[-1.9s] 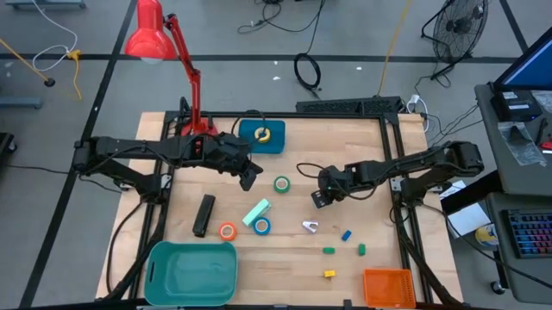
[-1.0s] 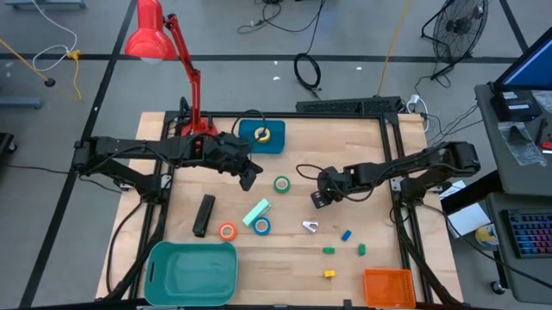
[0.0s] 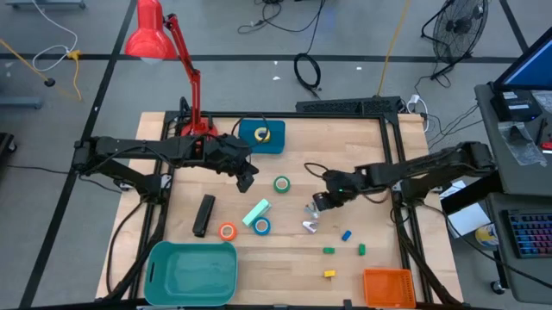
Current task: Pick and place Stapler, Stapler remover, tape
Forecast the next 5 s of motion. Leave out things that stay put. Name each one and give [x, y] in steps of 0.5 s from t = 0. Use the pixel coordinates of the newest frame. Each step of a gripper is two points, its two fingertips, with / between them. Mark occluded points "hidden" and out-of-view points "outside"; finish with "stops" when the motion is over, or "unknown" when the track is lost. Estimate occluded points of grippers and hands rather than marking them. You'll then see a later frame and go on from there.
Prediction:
blue-grey staple remover: [312, 211] [344, 249] [380, 277] hidden hidden hidden hidden hidden hidden [384, 288] [384, 288]
robot's left gripper: [258, 170]/[259, 171] [248, 179]/[249, 180] [247, 180]/[247, 181] [247, 180]/[247, 181] [242, 182]/[242, 183] stops
robot's right gripper: [318, 207]/[319, 207] [358, 246]/[358, 246] [397, 283]/[397, 283] [401, 287]/[401, 287] [405, 285]/[405, 285] [409, 287]/[409, 287] [399, 284]/[399, 284] [400, 289]/[400, 289] [396, 288]/[397, 284] [385, 286]/[387, 280] [336, 225]/[338, 222]

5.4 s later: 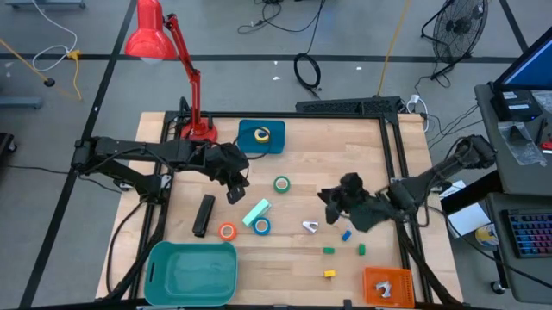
robot's right gripper: [317, 195]/[321, 192] [328, 220]/[331, 217] [343, 233]/[348, 233] [318, 219]/[322, 219] [302, 184]/[302, 182] [296, 210]/[297, 206] [350, 245]/[357, 242] [366, 249]/[380, 248] [349, 255]/[364, 255] [351, 254]/[365, 254] [356, 252]/[370, 253]

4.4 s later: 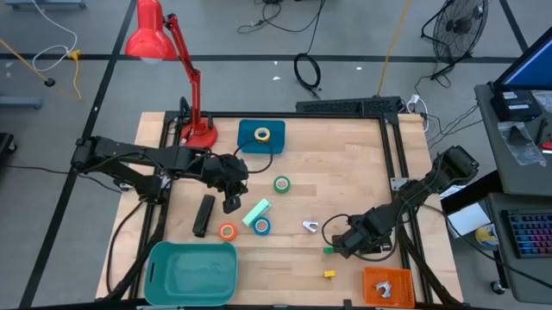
green toy block: [361, 250] hidden hidden hidden hidden hidden hidden [283, 224] [281, 218] stops
robot's left gripper: [247, 190]/[248, 191] [247, 190]/[248, 191] [246, 191]/[246, 192] [246, 190]/[246, 192] [246, 190]/[246, 192] [246, 184]/[246, 186] [257, 194]/[257, 195] [249, 198]/[248, 198] [269, 212]/[267, 217] [274, 211]/[271, 214] [277, 209]/[275, 213]
robot's right gripper: [350, 254]/[365, 254] [355, 254]/[370, 254] [357, 252]/[371, 253] [362, 255]/[369, 255] [359, 255]/[364, 256] [336, 252]/[341, 252] [288, 224]/[292, 223] [284, 229]/[286, 227] [282, 222]/[284, 220] stops

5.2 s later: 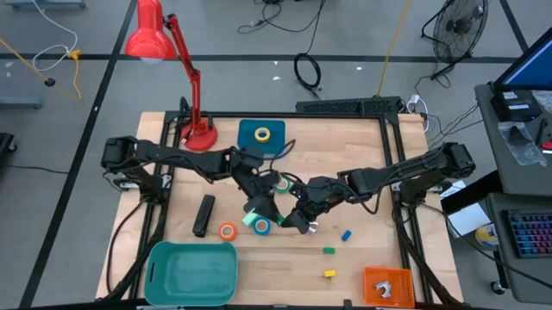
green toy block: [280, 220] [280, 220] [280, 220] [271, 219] [246, 216] [225, 222] [217, 239] hidden hidden hidden hidden
large teal plastic tub: [191, 273] [191, 273] [191, 273] [191, 273] [191, 273] [191, 272] [193, 271] [192, 267] [194, 265] stops
robot's left gripper: [280, 217]/[278, 221] [280, 217]/[278, 220] [278, 219]/[277, 220] [269, 220]/[268, 221] [237, 215]/[237, 217] [218, 226]/[219, 229] [219, 241]/[220, 244] [218, 251]/[219, 254] [213, 254]/[214, 257] [211, 252]/[212, 255] [217, 252]/[218, 255]

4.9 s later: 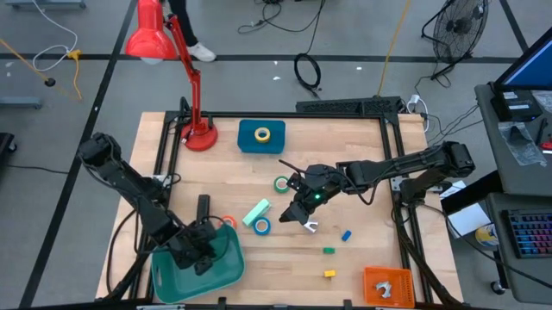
green toy block: hidden [217, 236] [223, 228] hidden hidden hidden hidden [254, 228] [258, 230] [266, 232] [270, 230]
large teal plastic tub: [198, 263] [198, 263] [198, 263] [198, 263] [203, 264] [208, 265] [210, 265] stops
robot's left gripper: [216, 252]/[217, 255] [217, 244]/[218, 247] [221, 230]/[222, 233] [222, 234]/[224, 237] [239, 248]/[240, 251] [250, 251]/[250, 254] [253, 253]/[254, 256] [250, 235]/[250, 238] [256, 231]/[256, 233] [265, 230]/[265, 232] [269, 227]/[269, 229]
robot's right gripper: [280, 220]/[282, 217] [279, 219]/[281, 216] [270, 212]/[271, 208] [271, 213]/[272, 209] [271, 213]/[272, 210] [273, 219]/[275, 215] [273, 216]/[275, 212] [273, 215]/[274, 211] [276, 230]/[276, 225] [278, 235]/[278, 228] [278, 236]/[278, 227]

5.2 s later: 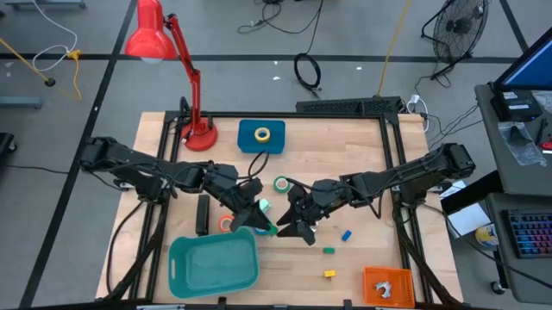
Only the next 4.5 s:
green toy block: [272, 229] [274, 225] [274, 225] [276, 227] [289, 244] [294, 251] [292, 247] [290, 243] [288, 237] [286, 231]
robot's left gripper: [270, 227]/[270, 229] [272, 222]/[271, 224] [272, 223]/[271, 225] [275, 223]/[274, 227] [271, 229]/[269, 233] [272, 236]/[269, 241] [280, 235]/[277, 241] [280, 233]/[278, 238] [282, 227]/[280, 232] [281, 216]/[280, 222]
robot's right gripper: [278, 235]/[278, 225] [277, 233]/[277, 224] [276, 229]/[277, 225] [279, 230]/[280, 227] [292, 247]/[292, 244] [300, 254]/[300, 252] [297, 252]/[297, 250] [292, 242]/[292, 240] [290, 237]/[291, 235] [288, 235]/[289, 233]

